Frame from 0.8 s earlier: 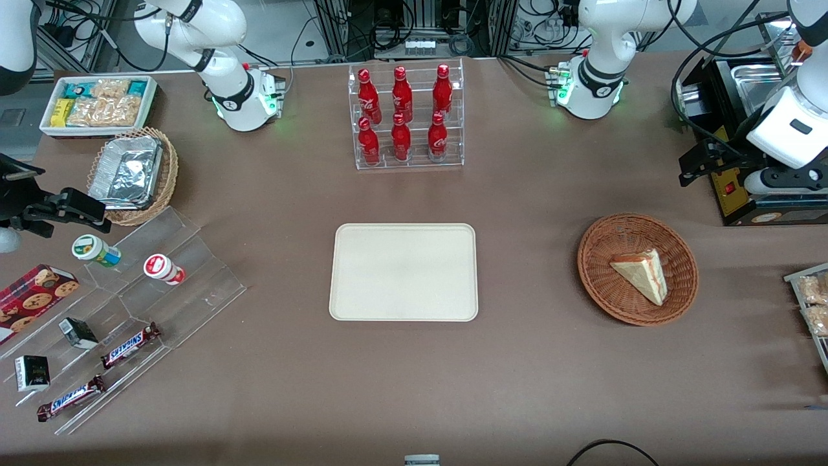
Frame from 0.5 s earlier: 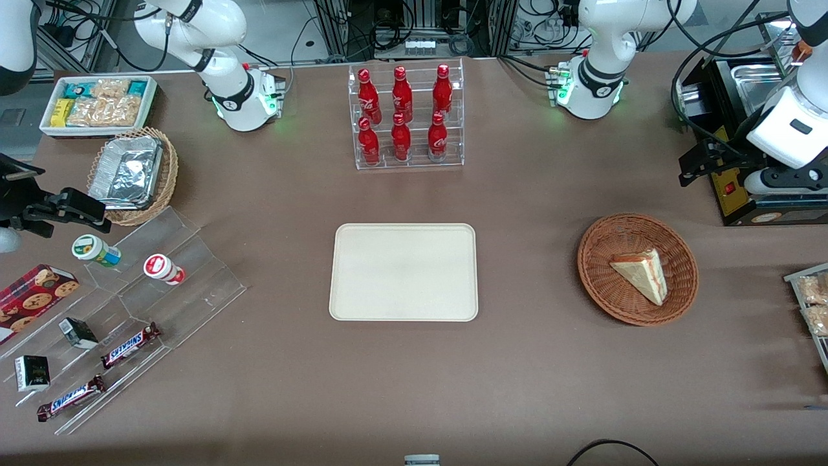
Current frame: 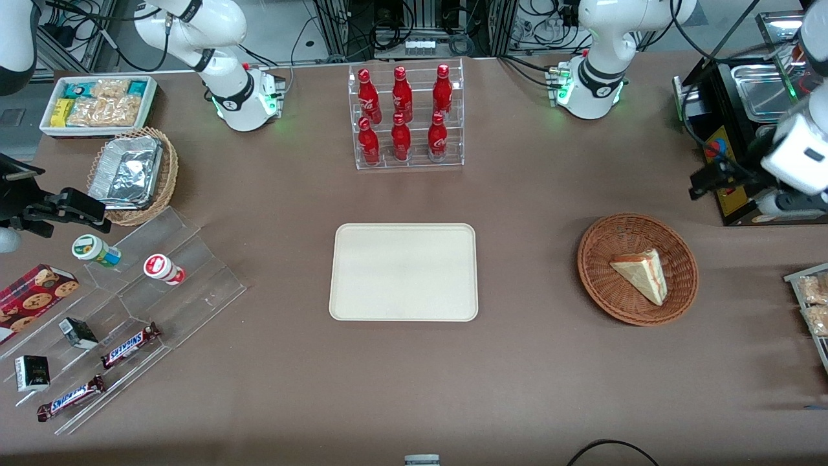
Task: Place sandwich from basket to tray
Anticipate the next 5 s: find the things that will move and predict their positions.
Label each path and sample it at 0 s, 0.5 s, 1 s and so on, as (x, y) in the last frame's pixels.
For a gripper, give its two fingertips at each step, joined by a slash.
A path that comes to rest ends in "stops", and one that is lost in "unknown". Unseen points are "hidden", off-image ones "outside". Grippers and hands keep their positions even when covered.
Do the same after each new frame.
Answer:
triangular sandwich: (643, 273) (643, 273) (643, 273) (643, 273) (643, 273) (642, 272) (617, 259) (538, 256) (471, 253) (442, 255) (441, 260)
gripper: (693, 194)/(744, 191) (713, 237)/(754, 224) (680, 260)/(704, 235) (646, 278)/(665, 250) (633, 279)/(649, 256) (635, 268)/(643, 258) (608, 258)/(619, 249) (539, 250)/(551, 245) (461, 241)/(474, 240) (438, 248)/(450, 247) (433, 255)/(454, 253)

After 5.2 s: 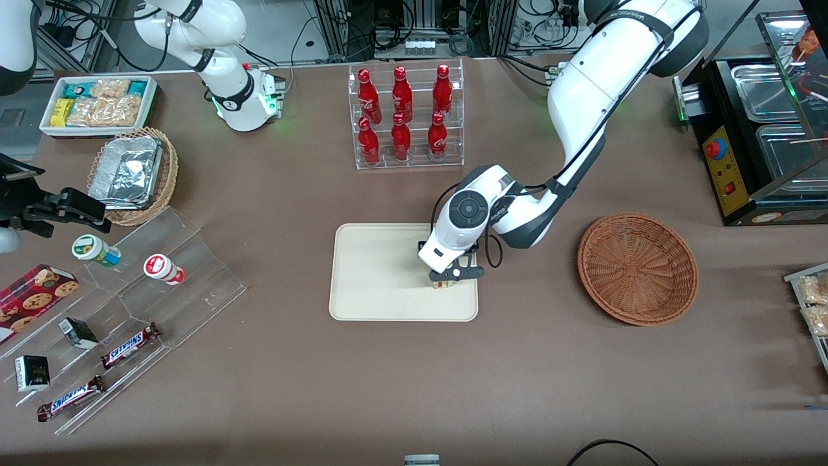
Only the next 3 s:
gripper: (430, 257)/(458, 254) (474, 263)/(512, 253) (569, 255)/(611, 243) (623, 243)/(667, 230) (656, 219)/(704, 212) (684, 194)/(735, 189) (696, 172)/(749, 169)

